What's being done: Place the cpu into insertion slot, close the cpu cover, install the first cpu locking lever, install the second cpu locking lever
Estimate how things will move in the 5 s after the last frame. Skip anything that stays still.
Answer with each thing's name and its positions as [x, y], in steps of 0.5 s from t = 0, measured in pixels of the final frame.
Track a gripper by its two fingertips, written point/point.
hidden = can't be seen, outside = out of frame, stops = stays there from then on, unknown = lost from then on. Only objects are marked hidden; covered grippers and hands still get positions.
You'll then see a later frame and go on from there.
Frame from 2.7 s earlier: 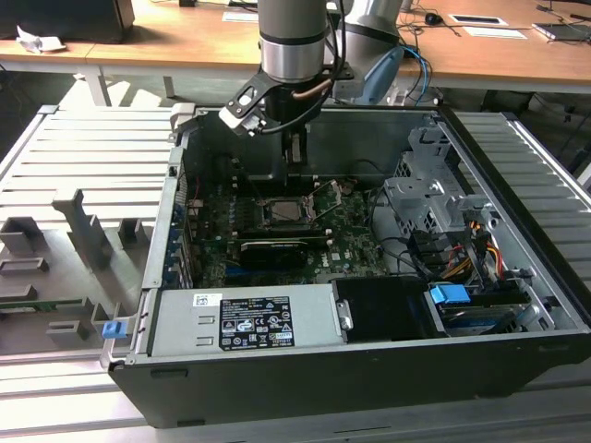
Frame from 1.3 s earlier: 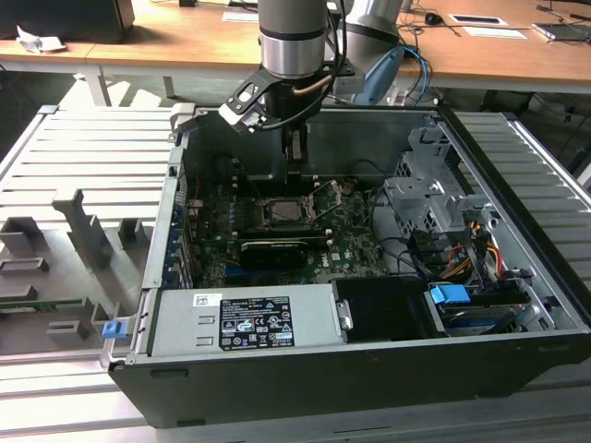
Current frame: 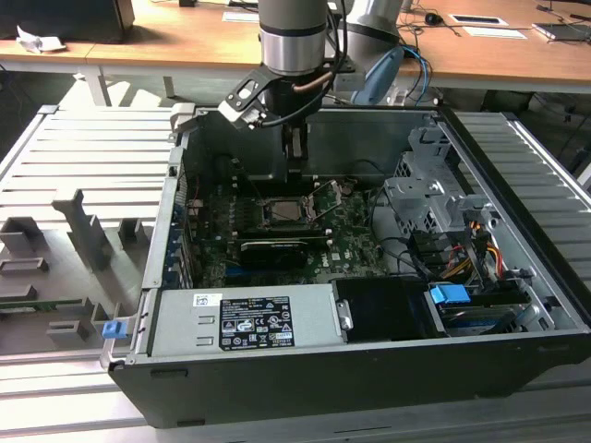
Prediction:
gripper: [294, 185]/[294, 185] [294, 184]/[294, 184] [300, 183]/[300, 183] [304, 183]/[304, 183] [308, 183]/[308, 183] [311, 183]/[311, 183] [314, 183]/[314, 182] [315, 183]/[315, 182] [321, 182]/[321, 182] [325, 182]/[325, 182] [328, 182]/[328, 182]

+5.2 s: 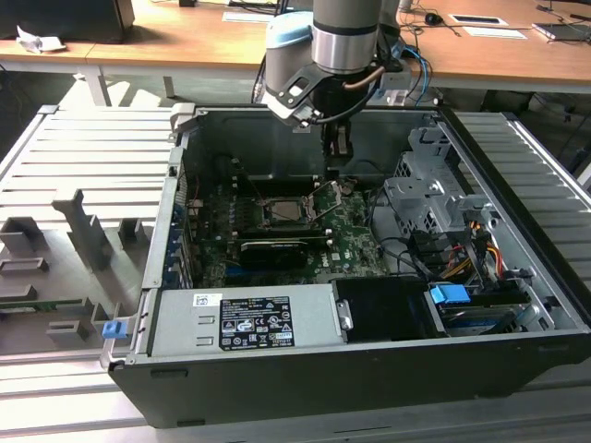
gripper: [330, 182]/[330, 182] [334, 184]/[334, 184] [334, 189]/[334, 189] [341, 192]/[341, 192] [346, 192]/[346, 192] [350, 192]/[350, 192] [352, 196]/[352, 196] [350, 197]/[350, 197] stops

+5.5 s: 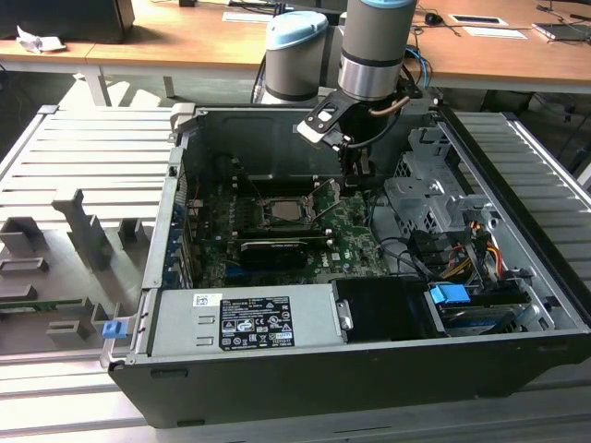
metal CPU socket cover: [323, 199] [323, 199] [323, 199] [322, 199] [321, 198] [320, 198] [319, 197] [316, 196] [310, 196] [298, 204] [287, 212]
gripper: [347, 197]/[347, 197] [347, 197]/[347, 197] [347, 197]/[347, 197] [346, 197]/[345, 197] [342, 198]/[342, 197] [341, 198]/[341, 197] [338, 198]/[338, 197] [332, 198]/[332, 198] [324, 198]/[324, 198] [318, 198]/[318, 198] [311, 199]/[311, 199]

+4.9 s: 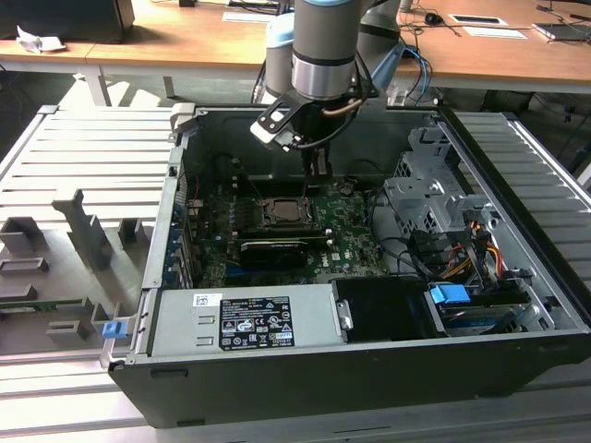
gripper: [312, 199]/[312, 198] [307, 200]/[307, 199] [301, 200]/[301, 200] [297, 200]/[297, 200] [292, 200]/[292, 200] [290, 199]/[290, 198] [290, 197]/[290, 197] [291, 194]/[291, 194] [291, 192]/[291, 191] [291, 189]/[291, 189] [291, 186]/[291, 186]

